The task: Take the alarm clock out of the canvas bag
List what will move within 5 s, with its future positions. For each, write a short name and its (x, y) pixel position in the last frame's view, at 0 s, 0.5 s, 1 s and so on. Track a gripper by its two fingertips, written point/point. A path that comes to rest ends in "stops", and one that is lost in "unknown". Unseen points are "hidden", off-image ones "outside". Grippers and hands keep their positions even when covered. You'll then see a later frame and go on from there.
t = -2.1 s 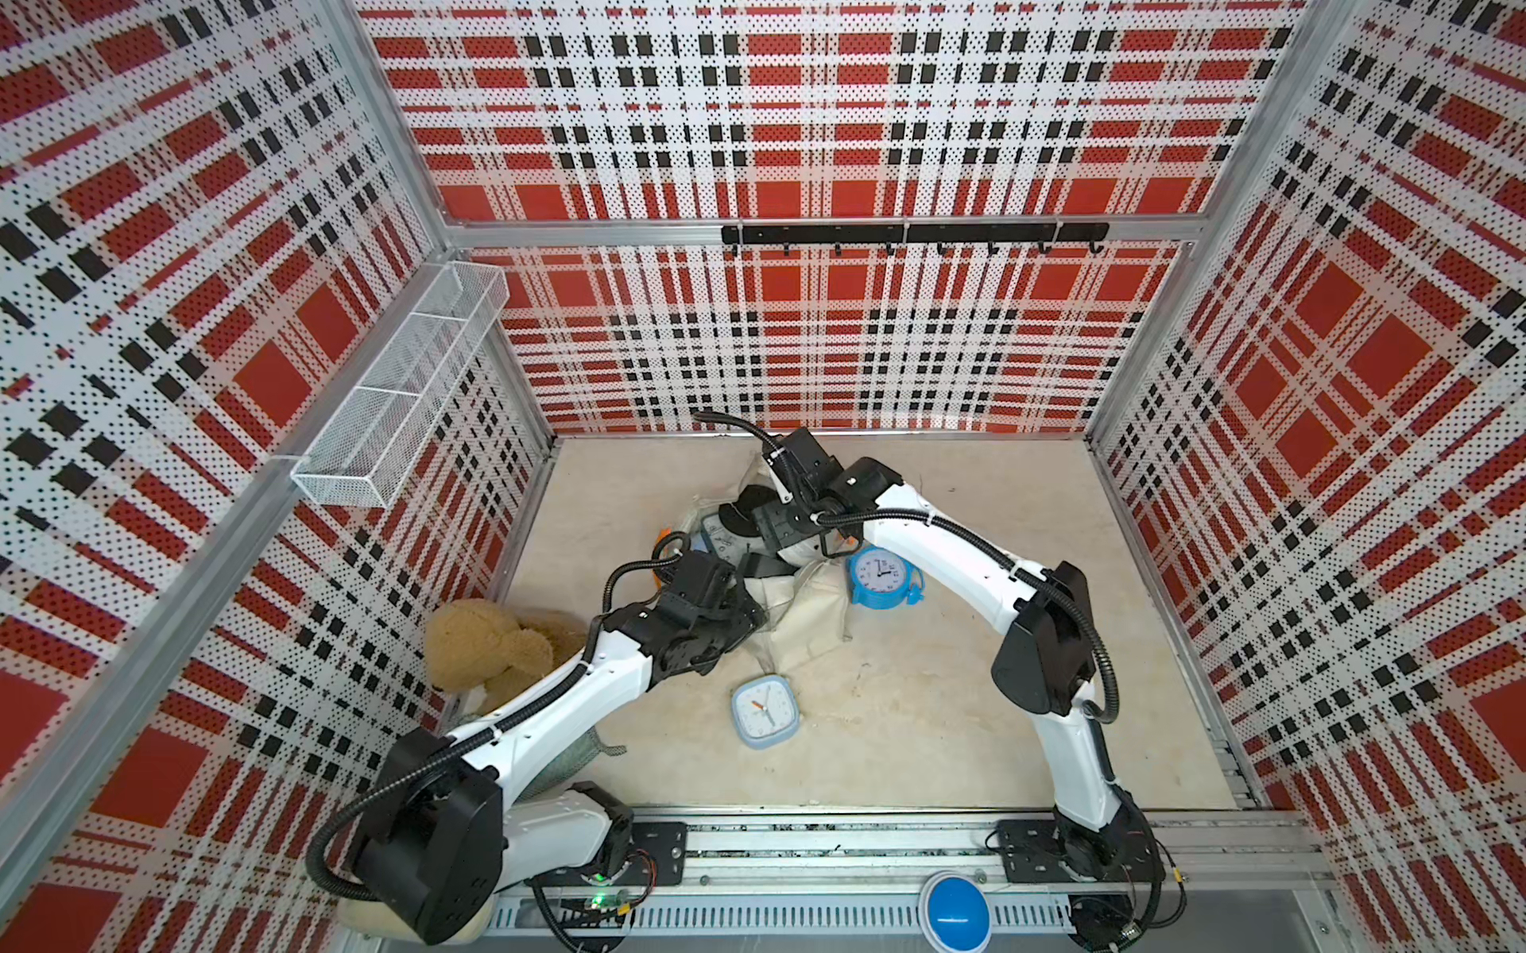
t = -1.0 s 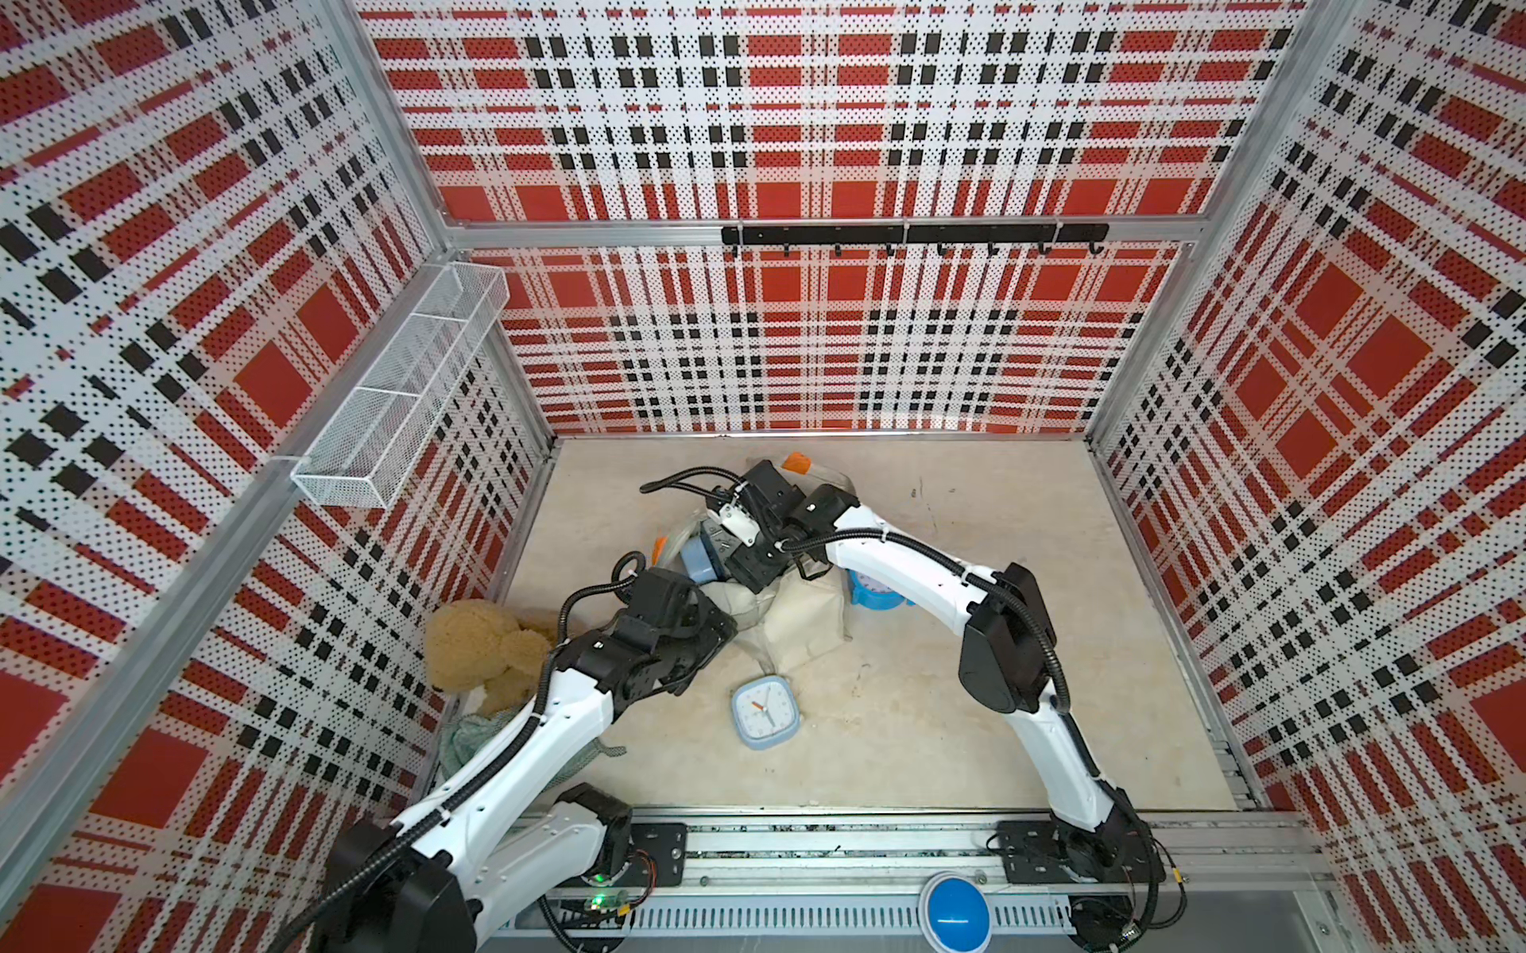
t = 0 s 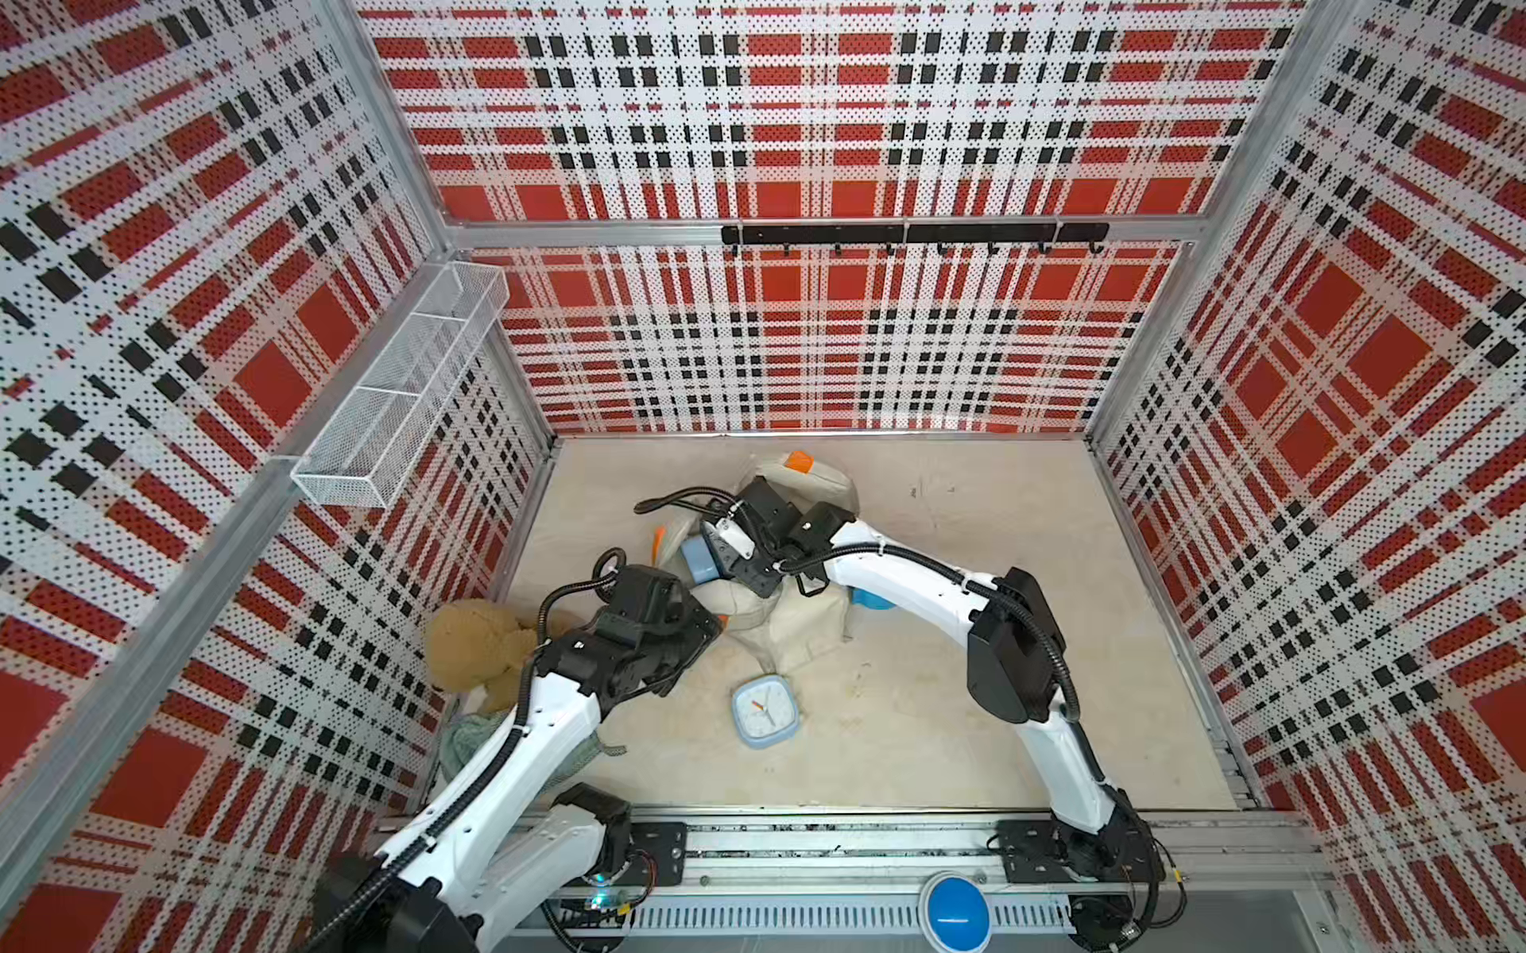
black rectangular alarm clock: (754, 572) (756, 567) (763, 543) (782, 507) (801, 470) (871, 449) (956, 449) (969, 488) (977, 517) (966, 504) (969, 498)
robot's left gripper: (684, 661)/(718, 621) (684, 657)/(718, 617) (685, 655)/(719, 616) (687, 648)/(722, 610) (692, 639)/(730, 603) (694, 600)/(738, 570) (726, 558)/(778, 539) stops
robot's right gripper: (744, 575)/(762, 553) (749, 568)/(764, 547) (752, 539)/(769, 519) (764, 495)/(785, 479) (778, 446)/(801, 433) (850, 392)/(876, 384) (946, 433)/(973, 428) (958, 478)/(981, 469) (951, 491)/(978, 479) (936, 502)/(966, 489) (934, 462)/(979, 458)

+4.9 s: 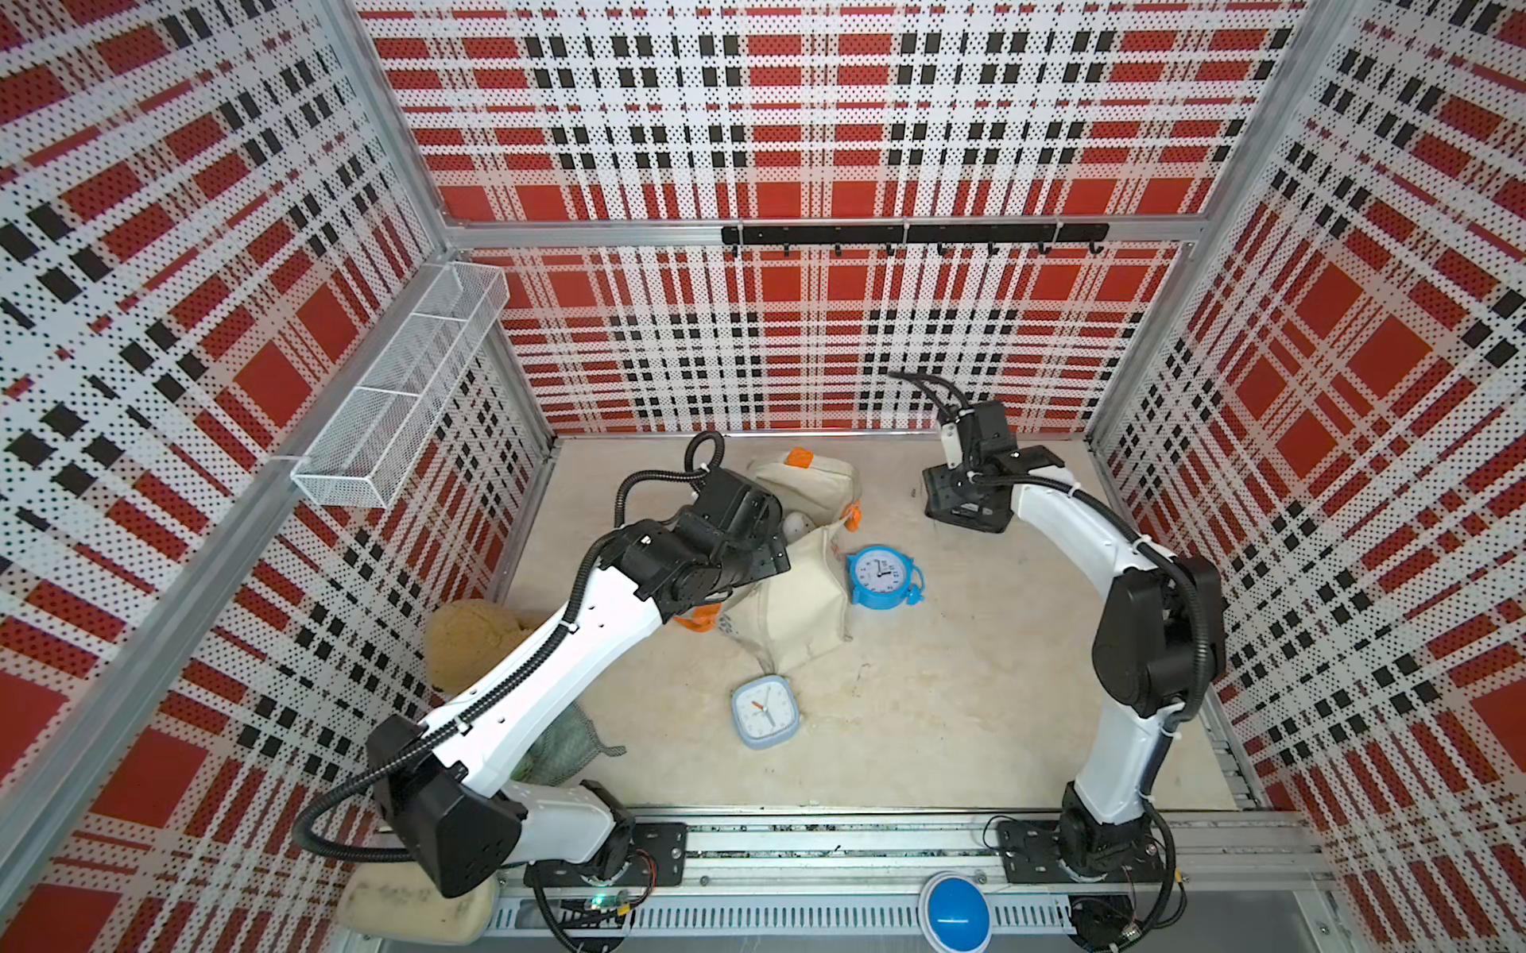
black rectangular alarm clock: (968, 498) (970, 498) (970, 498) (970, 498) (970, 498) (972, 509) (973, 531) stops
robot's left gripper: (727, 563)/(779, 546) (743, 546)/(800, 533) (863, 529)/(918, 571) (919, 542)/(960, 600) (912, 537)/(954, 595) (903, 539)/(946, 595) (889, 543)/(934, 595) (858, 533)/(914, 574) (635, 572)/(693, 543) (602, 612)/(644, 568) (617, 610)/(659, 569)
robot's right gripper: (931, 487)/(971, 478) (1003, 436)/(1029, 484) (1009, 471)/(1014, 525) (1011, 478)/(1013, 524) (1006, 480)/(1008, 517) (1002, 493)/(1004, 517) (1001, 523)/(1007, 555) (993, 532)/(1004, 574) (859, 443)/(901, 455) (704, 551)/(745, 527) (686, 588)/(727, 562)

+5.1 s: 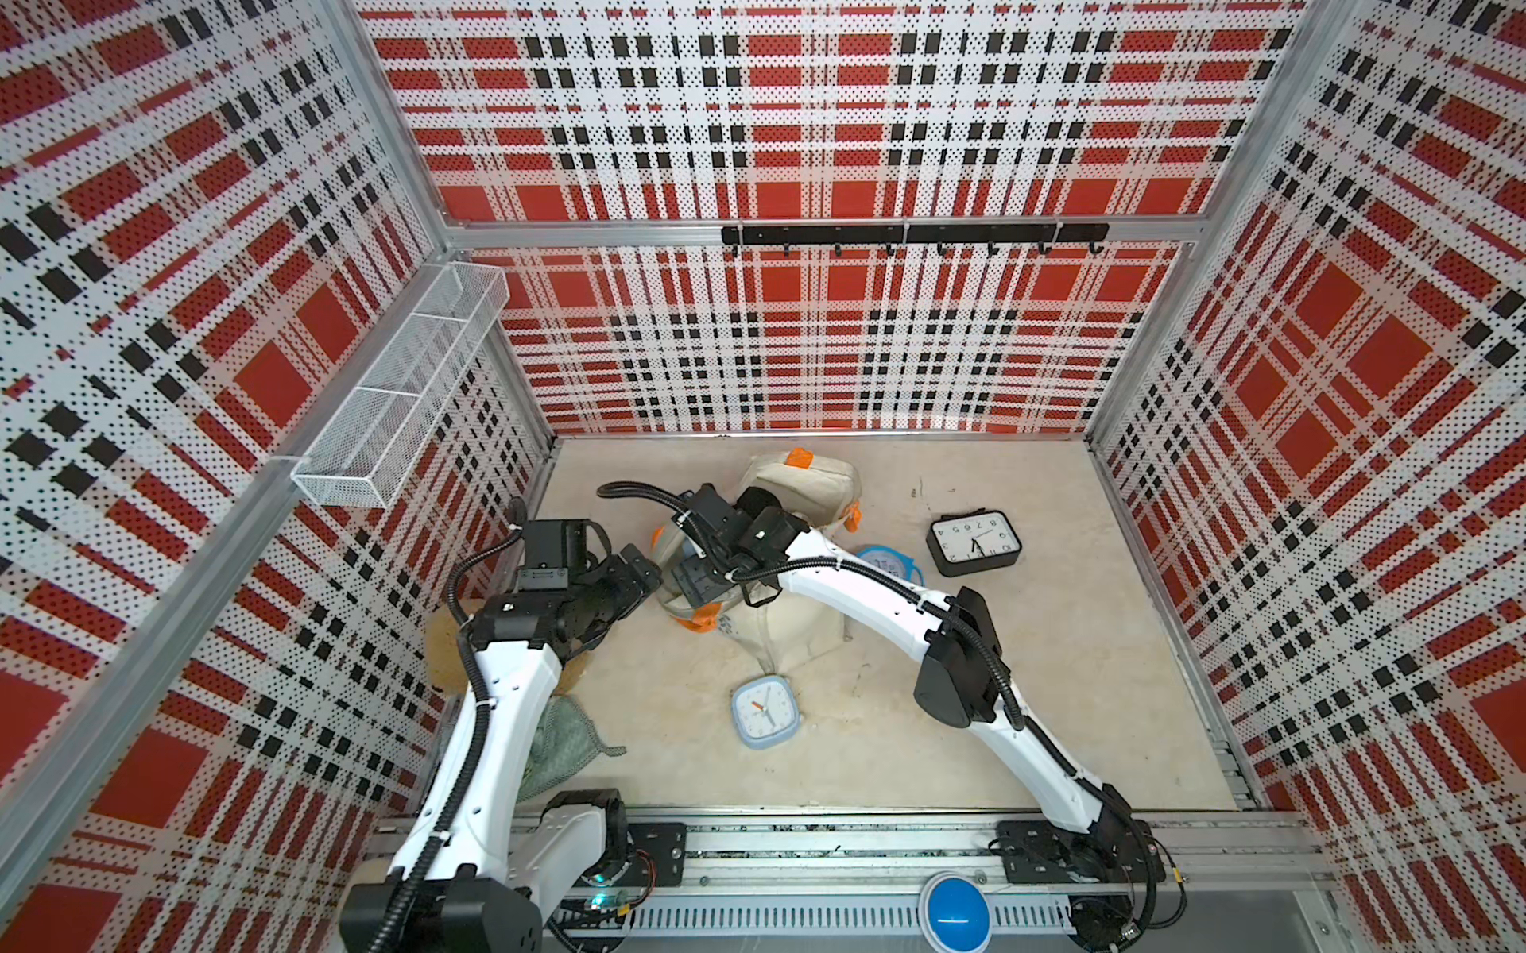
pale blue square alarm clock: (696, 567) (693, 567) (698, 566) (709, 551) (730, 517) (913, 528) (989, 595) (1000, 606) stops
robot's left gripper: (617, 611)/(660, 570) (618, 611)/(662, 571) (619, 610)/(663, 571) (617, 607)/(662, 568) (619, 579)/(669, 546) (745, 529)/(810, 536) (851, 534)/(915, 563) (852, 537)/(916, 568) (839, 540)/(905, 567) (682, 551)/(746, 533) (633, 493)/(702, 490)
robot's right gripper: (686, 583)/(728, 558) (683, 570)/(720, 554) (691, 563)/(712, 554) (701, 554)/(723, 546) (726, 515)/(750, 507) (916, 506)/(939, 510) (994, 605)/(1013, 618) (1009, 580)/(1026, 600) (1021, 579)/(1050, 607) (910, 499)/(964, 509) (784, 546)/(843, 562)

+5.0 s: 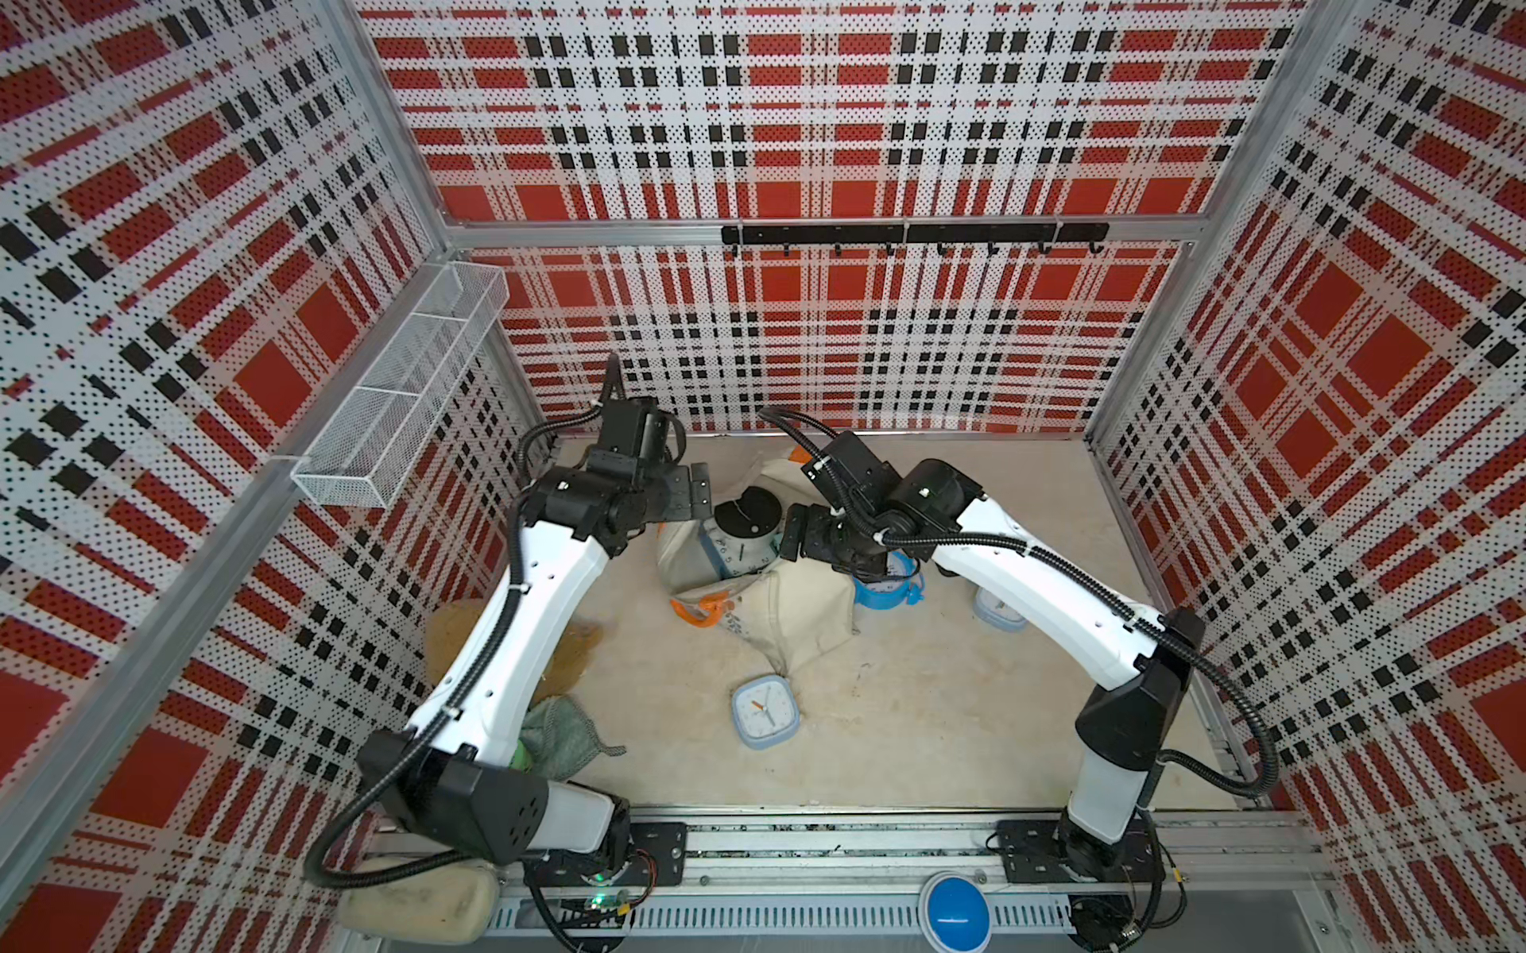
black round alarm clock: (749, 512) (749, 512) (744, 518) (732, 533) (720, 547) hidden hidden hidden hidden hidden hidden
robot's left gripper: (633, 493)/(702, 490) (686, 465)/(741, 483) (730, 479)/(769, 497) (730, 487)/(732, 487) (671, 510)/(674, 509) (647, 509)/(712, 498) (736, 569)/(794, 555) (756, 602)/(808, 586) (749, 577)/(800, 562) (762, 579)/(804, 566) (778, 569)/(805, 561)
robot's right gripper: (784, 546)/(843, 562) (758, 528)/(810, 550) (773, 541)/(811, 558) (806, 558)/(810, 559) (852, 581)/(853, 581) (862, 592)/(864, 592) (864, 598)/(865, 598) (855, 597)/(856, 597) stops

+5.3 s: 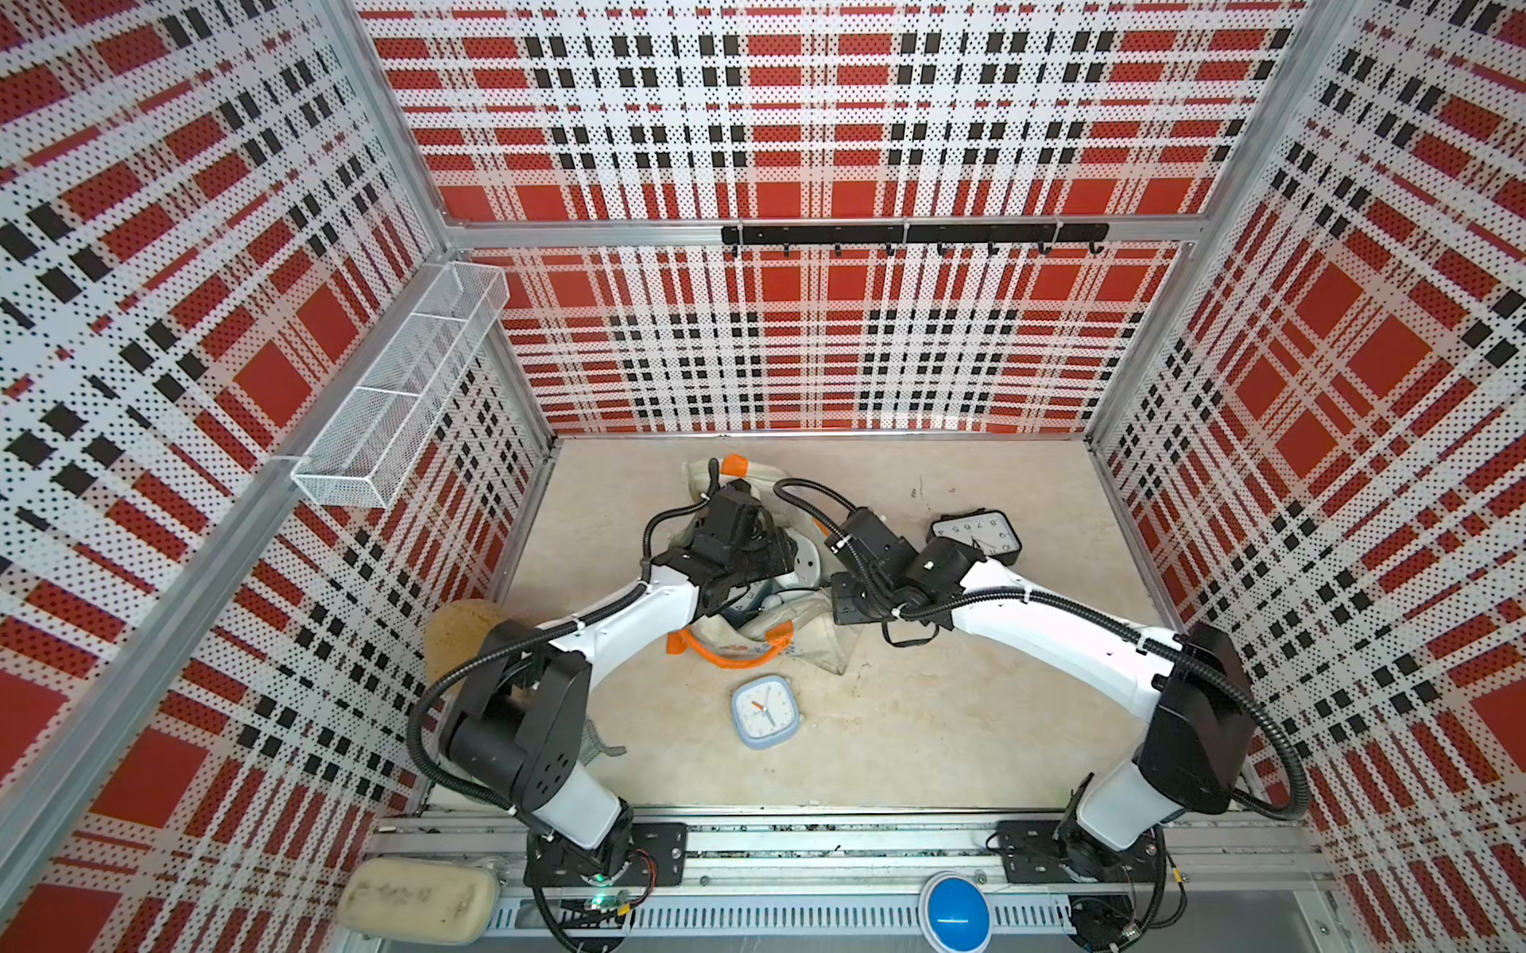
white round alarm clock: (789, 562) (780, 558) (780, 512) (864, 568) (949, 623) (1010, 652) (1057, 663) hidden hidden (1075, 667) (1075, 667)
robot's left gripper: (770, 553)/(794, 546) (754, 551)/(776, 545) (752, 503)/(776, 502) (815, 493)/(838, 513) (874, 497)/(888, 530) (828, 485)/(863, 526) (760, 490)/(827, 534) (694, 518)/(762, 526) (637, 576)/(702, 556) (650, 606)/(685, 592) (655, 604)/(690, 590)
robot's right gripper: (846, 602)/(847, 601) (842, 591)/(859, 590) (845, 514)/(885, 522) (902, 463)/(928, 502) (906, 496)/(921, 552) (929, 542)/(956, 586) (991, 565)/(1044, 593) (945, 515)/(999, 515) (770, 500)/(814, 496) (733, 539)/(766, 550) (730, 549)/(749, 560)

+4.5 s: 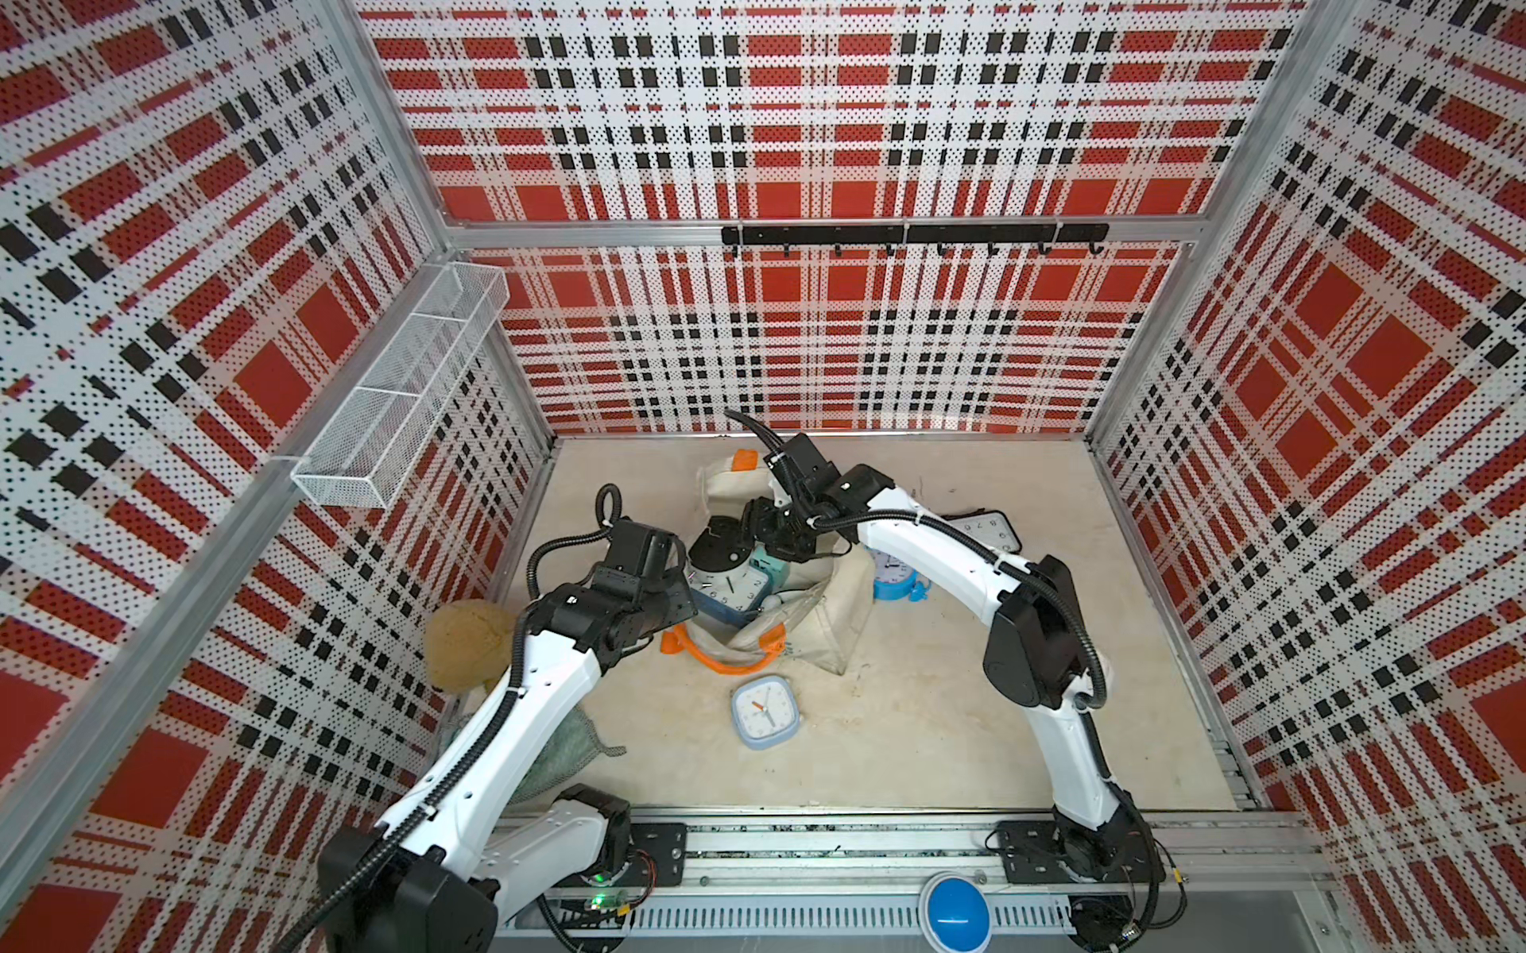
black round alarm clock: (722, 543) (722, 543) (722, 542) (722, 540) (722, 538) (727, 516) (732, 493) (741, 469) (750, 459) stops
robot's left gripper: (650, 606)/(685, 592) (655, 604)/(690, 590) (664, 601)/(699, 588) (664, 596)/(701, 583) (655, 589)/(698, 574) (646, 574)/(692, 559) (647, 555)/(698, 538) (687, 543)/(734, 540) (713, 513)/(753, 518) (731, 509)/(751, 514) (749, 514)/(753, 515)
robot's right gripper: (733, 539)/(766, 550) (730, 549)/(749, 560) (732, 550)/(740, 555) (735, 547)/(740, 551) (743, 544)/(748, 546) (750, 536)/(755, 537) (756, 508)/(762, 509) (779, 469)/(785, 471) (786, 464)/(791, 466) stops

